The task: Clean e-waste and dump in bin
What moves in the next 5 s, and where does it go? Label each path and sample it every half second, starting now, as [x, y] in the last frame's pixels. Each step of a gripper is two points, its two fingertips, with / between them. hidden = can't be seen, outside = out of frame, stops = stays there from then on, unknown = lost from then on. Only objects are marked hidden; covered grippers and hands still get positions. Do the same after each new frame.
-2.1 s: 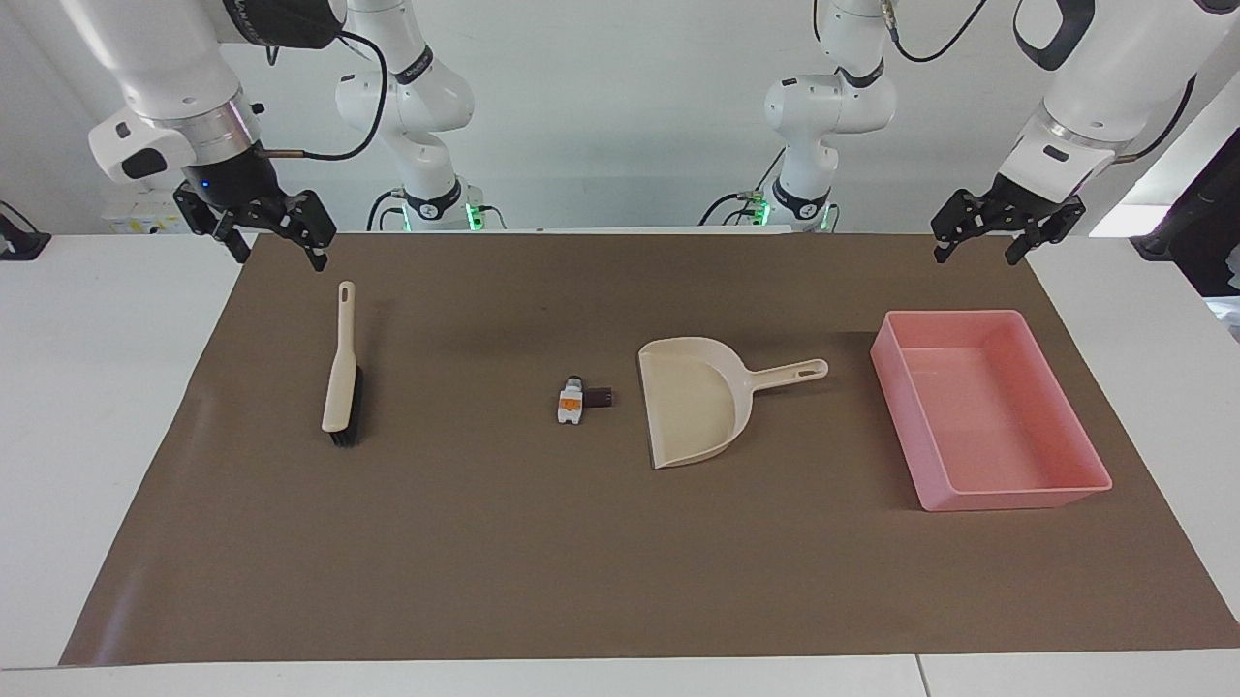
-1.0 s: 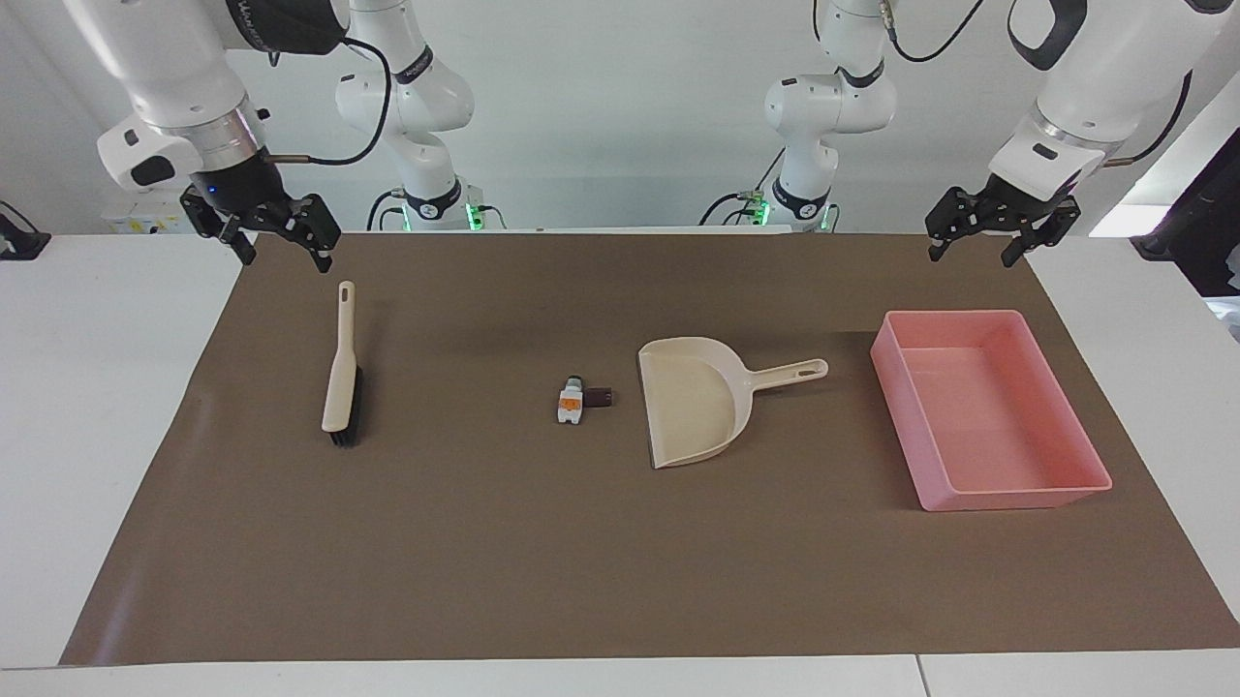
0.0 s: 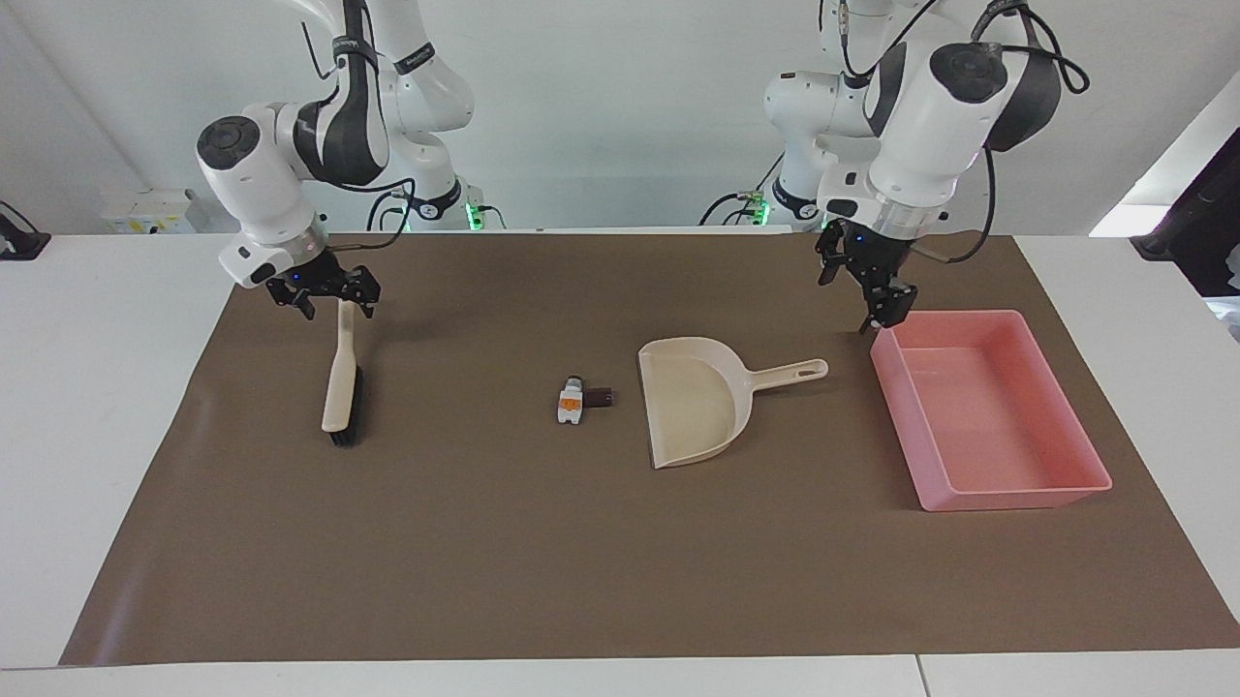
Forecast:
beige hand brush: [343, 376] [343, 376] [343, 376] [341, 376] [333, 377] [403, 383] [468, 382] [508, 374] [553, 364] [616, 341] [645, 339]
beige dustpan: [705, 395] [705, 395] [705, 395] [705, 395] [705, 395] [705, 402] [705, 391] [689, 381] stops
white and orange electronic part: [570, 401] [570, 401] [570, 401] [570, 401] [570, 401] [570, 401] [570, 401] [570, 401] [592, 396] [655, 381] hidden
black cylindrical capacitor: [599, 397] [599, 397] [599, 397] [599, 397] [599, 397] [599, 397] [599, 397] [599, 397] [625, 390] [700, 370] [697, 359]
robot's left gripper: [826, 286]/[864, 331] [771, 335]/[794, 380] [762, 353]/[784, 397] [757, 360]/[778, 402] [756, 365]/[773, 399] [757, 376]/[765, 391] [768, 362]/[775, 377] [742, 355]/[747, 371] stops
robot's right gripper: [314, 316]/[368, 314] [319, 325]/[369, 321] [324, 324]/[371, 321] [344, 324]/[358, 323] [336, 320]/[350, 319] [400, 328]/[416, 328] [462, 329]/[477, 330] [494, 320]/[508, 320] [533, 324]/[546, 322] [597, 301]/[610, 297] [627, 294]/[640, 289]

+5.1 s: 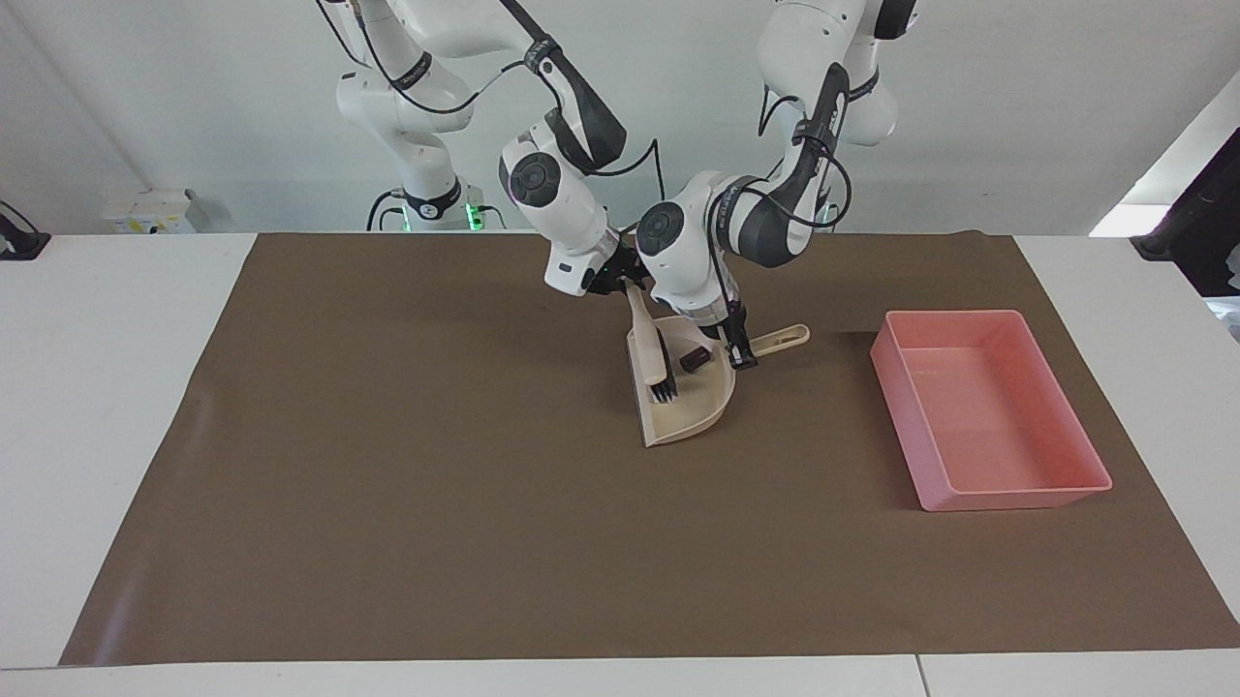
beige hand brush: [647, 339] [592, 329] [445, 361] [344, 379] [328, 385] [335, 378] stops
beige dustpan: [690, 376] [688, 378] [690, 381] [699, 372] [805, 362] [961, 333] [1025, 337] [1038, 348] [1012, 356] [1013, 346] [1007, 335]
white and orange electronic part: hidden [659, 381] [657, 383] [666, 374] [774, 364] [933, 336] [998, 339] [1009, 353] [974, 367] [934, 419] [930, 430]
black cylindrical capacitor: [696, 358] [673, 343] [672, 345] [680, 341] [777, 324] [924, 296] [985, 296] [1001, 316] [968, 334] [914, 360] [911, 345]
robot's left gripper: [746, 349]/[751, 364] [745, 357]/[749, 372] [745, 368]/[748, 384] [756, 361]/[760, 377] [865, 350]/[873, 366] [1029, 326]/[1041, 341] [1097, 308]/[1110, 324] [1122, 314]/[1133, 331] [1089, 320]/[1097, 338] [1085, 296]/[1095, 314] [1094, 278]/[1106, 296]
robot's right gripper: [628, 294]/[640, 288] [577, 283]/[591, 279] [450, 306]/[465, 306] [348, 317]/[364, 317] [330, 325]/[345, 324] [338, 318]/[352, 318] [334, 320]/[348, 320] [320, 321]/[354, 320] [274, 329]/[336, 329] [241, 278]/[310, 287] [218, 248]/[287, 260]

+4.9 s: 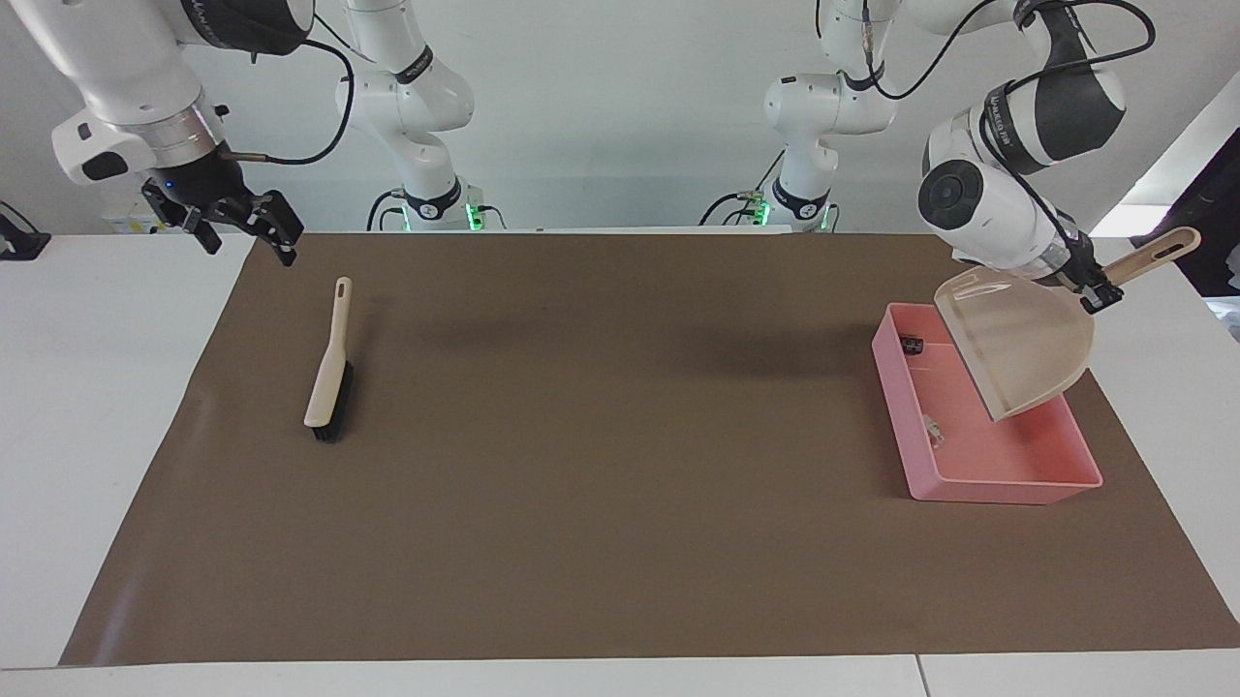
beige dustpan: [1029, 335] [908, 337] [762, 352] [695, 360] [656, 367] [644, 369] [648, 373] stops
robot's left gripper: [1104, 275]/[1117, 293] [988, 303]/[996, 321] [830, 330]/[834, 347] [747, 342]/[749, 357] [707, 353]/[709, 368] [701, 356]/[702, 372] [705, 358]/[706, 373] [714, 328]/[721, 366] [767, 315]/[809, 344] [844, 313]/[905, 323] [943, 278]/[1011, 280]

